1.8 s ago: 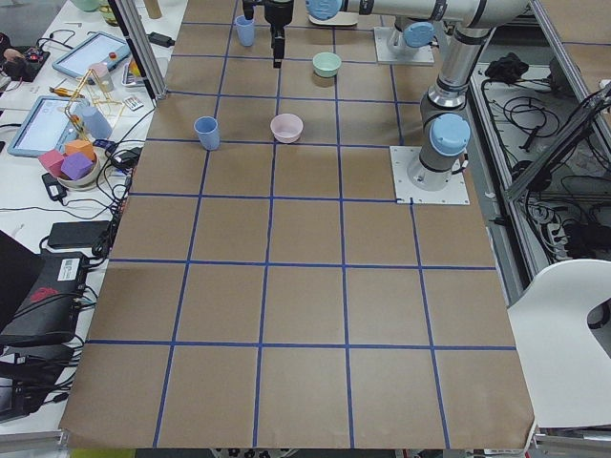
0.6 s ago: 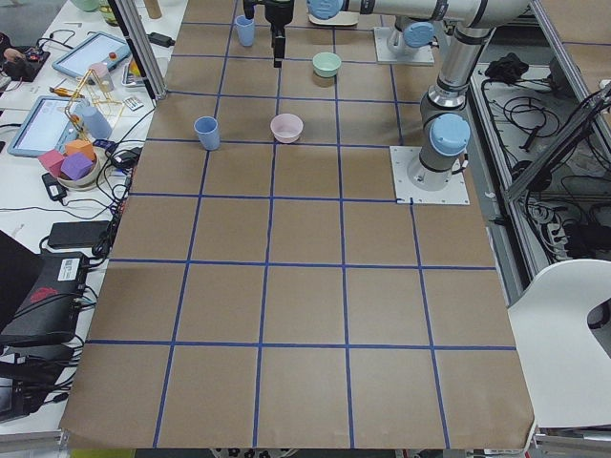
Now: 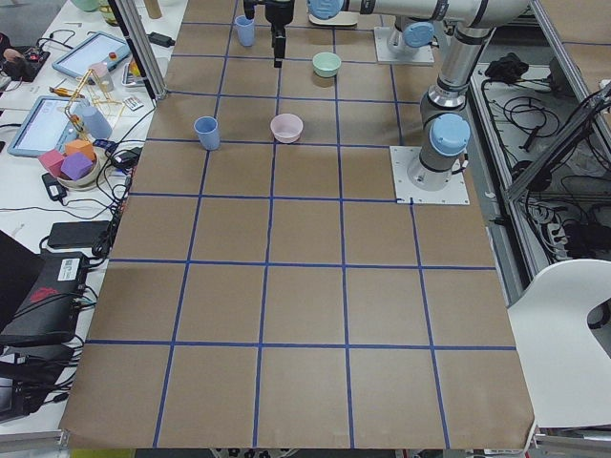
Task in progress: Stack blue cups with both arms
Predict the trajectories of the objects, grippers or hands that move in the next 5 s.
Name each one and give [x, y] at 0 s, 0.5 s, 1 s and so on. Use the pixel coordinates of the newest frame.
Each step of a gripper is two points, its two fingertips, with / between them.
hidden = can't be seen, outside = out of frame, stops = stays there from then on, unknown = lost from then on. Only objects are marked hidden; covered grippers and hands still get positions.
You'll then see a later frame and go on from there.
blue cup: [207, 133] [207, 133] [207, 133] [207, 133] [207, 133] [208, 130] [210, 125] [217, 111] [230, 86] [232, 85] [235, 84]
robot's left gripper: [278, 69]/[275, 50] [278, 69]/[276, 51] [272, 72]/[270, 53] [230, 90]/[231, 72] [206, 115]/[210, 98] [209, 126]/[214, 111] [212, 121]/[212, 119] [217, 99]/[218, 98] [234, 72]/[234, 72] [240, 77]/[241, 72] [236, 64]/[236, 47]
robot's right gripper: outside outside outside [238, 7]/outside [242, 19]/[238, 8] [246, 26]/[242, 16] [248, 29]/[246, 24] [248, 25]/[248, 24] [250, 35]/[250, 34] [249, 30]/[249, 30] [247, 26]/[247, 26]

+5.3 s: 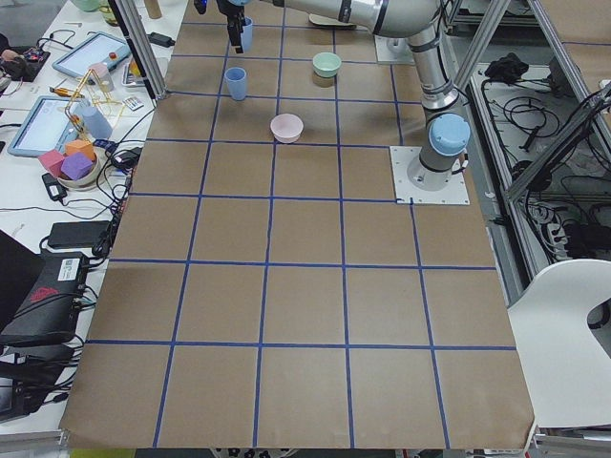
blue cup: [244, 33] [245, 47] [245, 56] [242, 59] [239, 60] [237, 60] [235, 62] [235, 67] [234, 72] stops
robot's left gripper: [240, 54]/[240, 36] [268, 48]/[268, 27] [280, 67]/[279, 48] [281, 74]/[280, 54] stops
robot's right gripper: [245, 28]/[245, 28] [249, 42]/[249, 41] [249, 52]/[250, 51] [245, 54]/[245, 53] [243, 54]/[243, 54] [242, 55]/[242, 54] [240, 56]/[240, 55] [234, 59]/[237, 54] [234, 40]/[239, 28] [258, 10]/outside outside

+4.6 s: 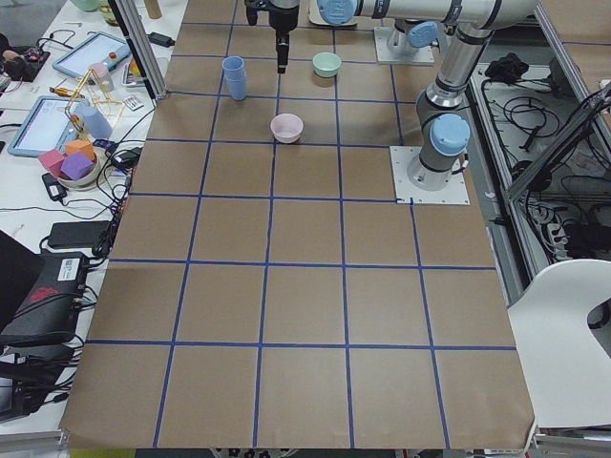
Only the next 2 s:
robot's right gripper: [263, 7]/outside outside outside stops

